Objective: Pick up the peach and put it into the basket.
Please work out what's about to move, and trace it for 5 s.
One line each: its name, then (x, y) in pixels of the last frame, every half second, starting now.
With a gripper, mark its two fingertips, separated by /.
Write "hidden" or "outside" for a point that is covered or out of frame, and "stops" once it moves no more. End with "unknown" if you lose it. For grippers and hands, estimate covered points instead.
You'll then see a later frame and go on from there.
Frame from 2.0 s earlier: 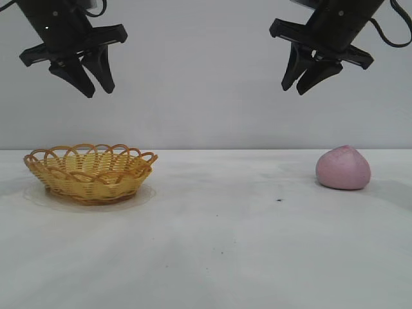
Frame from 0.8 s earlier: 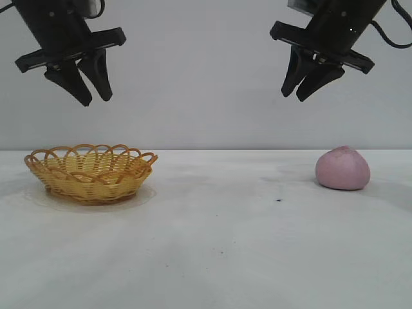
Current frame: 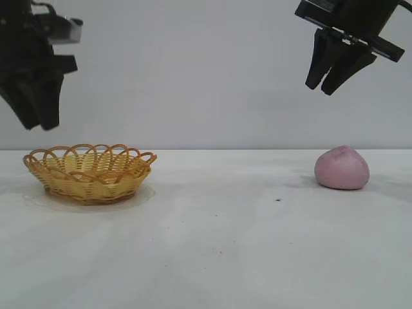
yellow wicker basket: (91, 174) (94, 174) (116, 170) (154, 167) (184, 165) (191, 169) stops
left gripper: (30, 128)/(49, 129) (38, 163)/(54, 164) (54, 163)/(68, 160) (89, 162)/(99, 157) (118, 165)/(126, 158) (123, 174)/(132, 166) (87, 169)/(132, 154) (46, 126)/(64, 120) outside outside outside
right gripper: (310, 88)/(327, 94) (312, 88)/(328, 94) (312, 88)/(328, 93) (311, 87)/(328, 93) (310, 87)/(327, 93) (310, 86)/(326, 92) (310, 87)/(326, 93) (309, 87)/(326, 93) (308, 86)/(325, 92) (303, 83)/(319, 90) (303, 83)/(319, 90)

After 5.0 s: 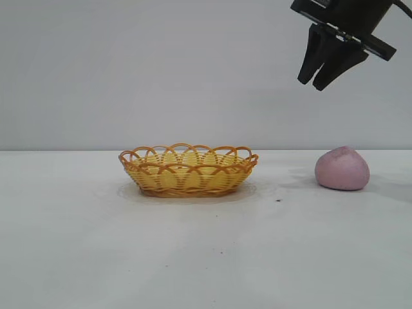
pink peach: (342, 169) (342, 169) (342, 169) (342, 169) (342, 169) (347, 170) (341, 169) (327, 124) (243, 110) (213, 123) (197, 139)
right gripper: (303, 83)/(319, 90) (302, 84)/(318, 90) (303, 84)/(319, 91) (312, 89)/(328, 94) (327, 110)/(344, 114) (342, 147)/(360, 149) (335, 160)/(349, 156) (323, 111)/(335, 108) (247, 95)/(258, 92) (218, 108)/(228, 105) (200, 125)/(210, 122)

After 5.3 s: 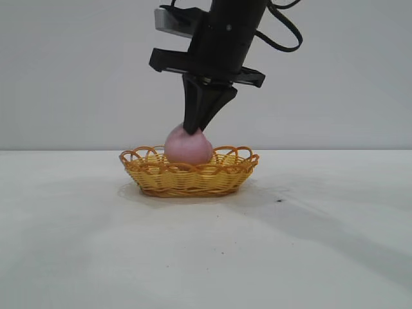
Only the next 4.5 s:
pink peach: (188, 147) (190, 161) stops
right gripper: (190, 134)/(200, 131) (233, 126)/(253, 126) (314, 113)/(336, 114) (400, 86)/(411, 89) outside outside outside outside outside outside

